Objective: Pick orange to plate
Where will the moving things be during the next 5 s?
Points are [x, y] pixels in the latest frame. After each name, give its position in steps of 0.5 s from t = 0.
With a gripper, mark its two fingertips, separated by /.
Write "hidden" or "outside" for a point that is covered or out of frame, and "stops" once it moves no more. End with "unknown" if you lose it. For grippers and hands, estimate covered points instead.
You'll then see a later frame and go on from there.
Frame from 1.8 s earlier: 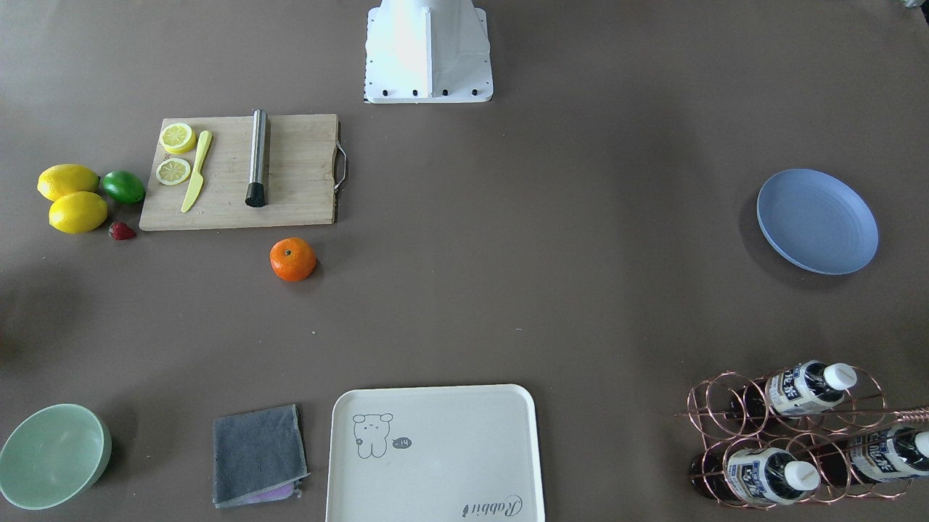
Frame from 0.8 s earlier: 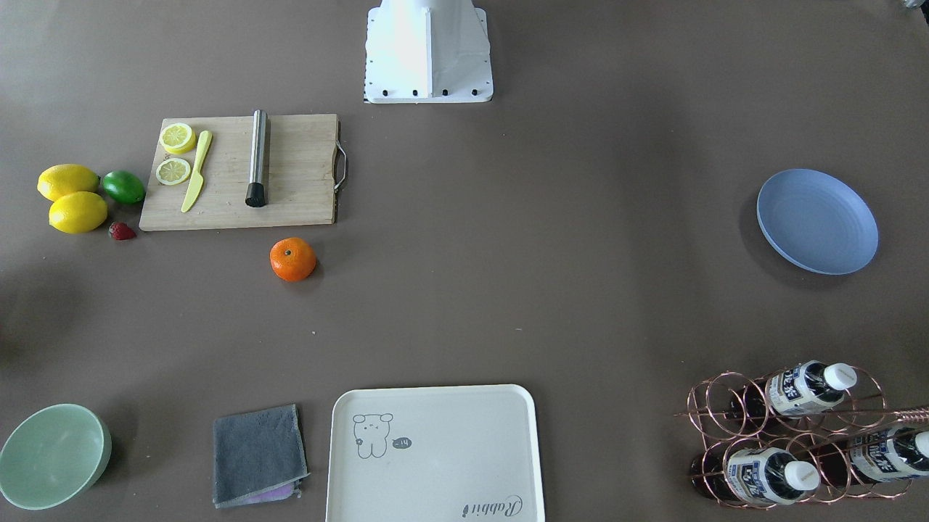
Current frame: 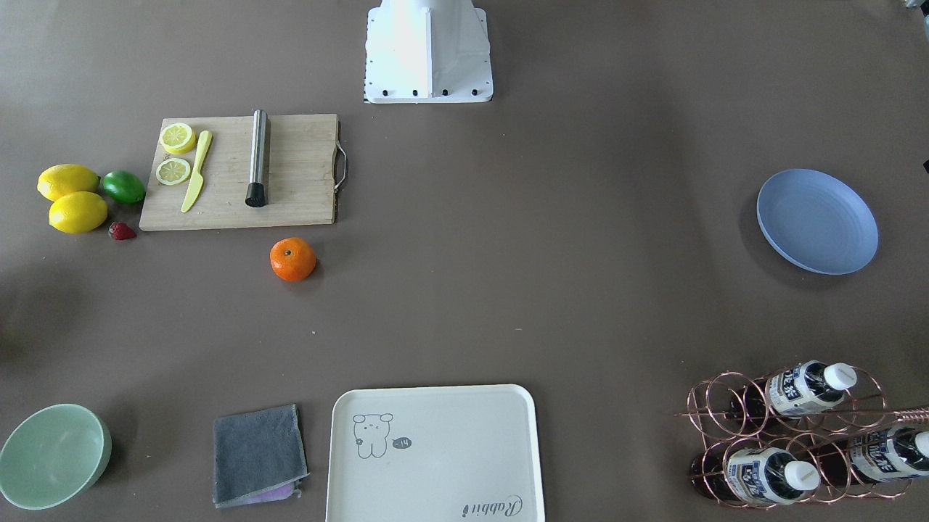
blue plate: [817, 222] [817, 222] [817, 222] [817, 222] [817, 222] [817, 222] [817, 222] [817, 222] [817, 222] [809, 223] [773, 228]
robot's left gripper: outside outside outside outside/[928, 178] outside/[924, 179] outside/[921, 186] outside/[906, 217] [922, 238]/[875, 230] [904, 241]/[859, 231] [883, 241]/[865, 236] [857, 237]/[853, 237]

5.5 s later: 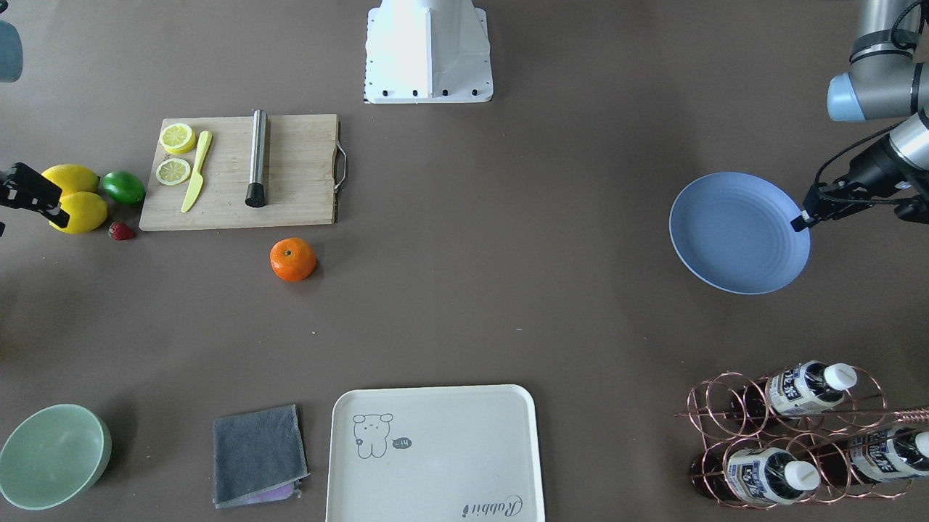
blue plate: [739, 232] [619, 228] [499, 224] [442, 222] stops
orange: [293, 260] [293, 260] [293, 260] [293, 260] [293, 260] [297, 257] [350, 222] [400, 192] [427, 197] [435, 203] [438, 209]
robot's left gripper: [796, 234]/[795, 234] [661, 230]/[659, 230] [538, 222]/[536, 222] [493, 208]/[491, 208] [494, 208]/[492, 208] [496, 206]/[488, 206] [518, 201]/[480, 201] [575, 211]/[536, 210] [600, 214]/[560, 213] stops
robot's right gripper: [66, 223]/[6, 232] [203, 219]/[148, 227] [281, 212]/[229, 219] [311, 224]/[260, 232] [316, 250]/[265, 255] [318, 261]/[271, 265] [337, 242]/[295, 245] [427, 192]/[386, 194] [454, 200]/[414, 200] [459, 214]/[421, 215] [459, 216]/[419, 216]

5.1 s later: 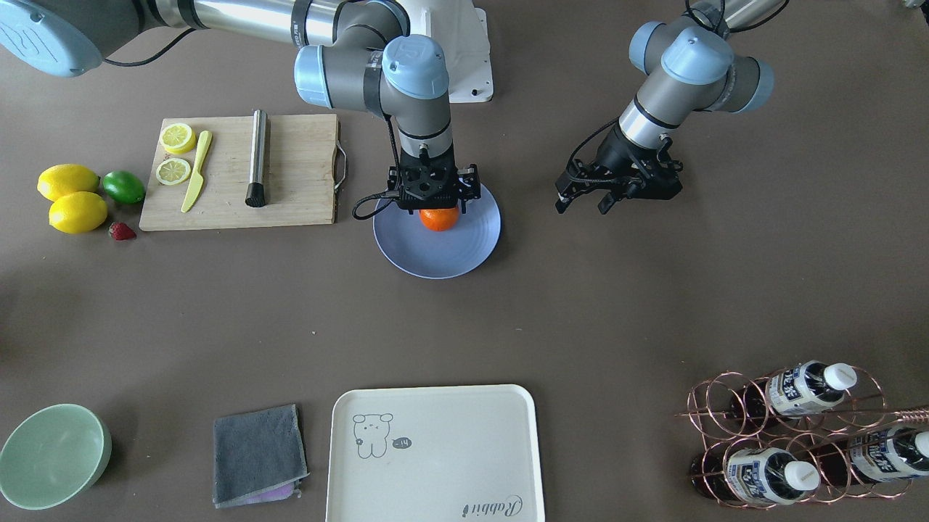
robot's left gripper: [600, 215]/[560, 213] [612, 220]/[571, 219] [740, 240]/[694, 234] [914, 222]/[863, 210] outside outside stops
robot's right gripper: [460, 215]/[418, 216] [446, 216]/[395, 217] [246, 239]/[182, 247] [6, 249]/outside outside outside outside outside outside outside outside

